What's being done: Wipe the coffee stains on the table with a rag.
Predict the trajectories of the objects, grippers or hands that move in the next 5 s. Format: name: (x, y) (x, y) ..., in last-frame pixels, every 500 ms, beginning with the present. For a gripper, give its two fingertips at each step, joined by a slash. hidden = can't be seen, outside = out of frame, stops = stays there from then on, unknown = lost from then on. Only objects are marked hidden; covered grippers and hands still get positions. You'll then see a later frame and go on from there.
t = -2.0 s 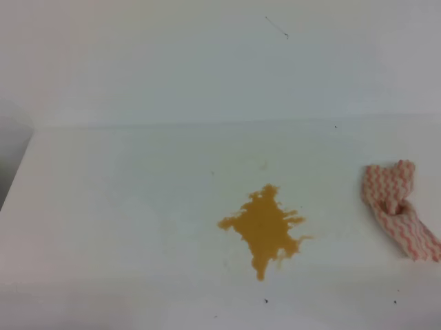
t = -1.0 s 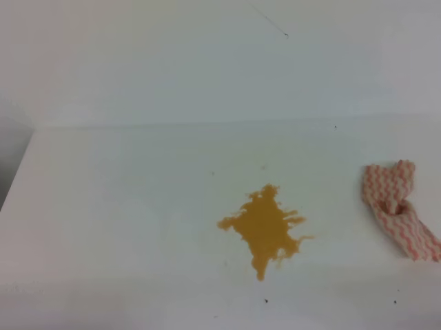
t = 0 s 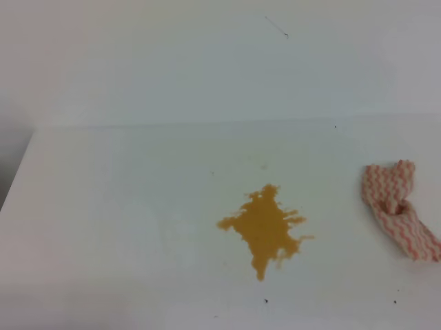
pink and white zigzag rag: (398, 210) (398, 210) (398, 210) (398, 210) (398, 210) (398, 210) (398, 210) (383, 208) (337, 202) (275, 242) (256, 271)
robot's right gripper: outside outside outside outside outside (425, 150)/outside (377, 176)/(429, 167) (372, 199)/(411, 190) (347, 178)/(351, 177) (239, 208)/(242, 207) (243, 248)/(246, 247)

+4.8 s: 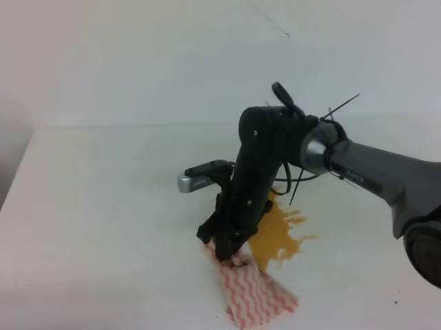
pink and white zigzag rag: (249, 283) (267, 252) (268, 223) (255, 219) (237, 239) (282, 208) (326, 165) (356, 135) (353, 145) (342, 165) (330, 196)
robot's right gripper: (229, 248)/(231, 246) (282, 226)/(285, 225) (296, 195)/(298, 195) (214, 205)/(216, 204) (230, 221)/(232, 220) (301, 191)/(303, 190) (329, 151)/(331, 150) (354, 105)/(356, 103) (353, 110)/(354, 109) (346, 131)/(347, 130) (332, 176)/(332, 176)

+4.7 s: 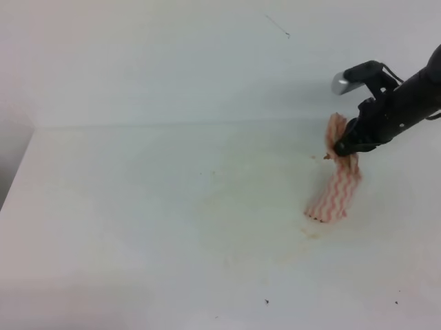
pink and white zigzag rag: (337, 176) (326, 210) (315, 243) (310, 292) (370, 233) (393, 211) (390, 215) (388, 219) stops
robot's right gripper: (340, 149)/(340, 149) (323, 195)/(323, 195) (318, 239)/(318, 239) (340, 274)/(340, 274) (392, 182)/(393, 182) (380, 188)/(414, 173) (408, 124)/(437, 112) outside outside outside outside

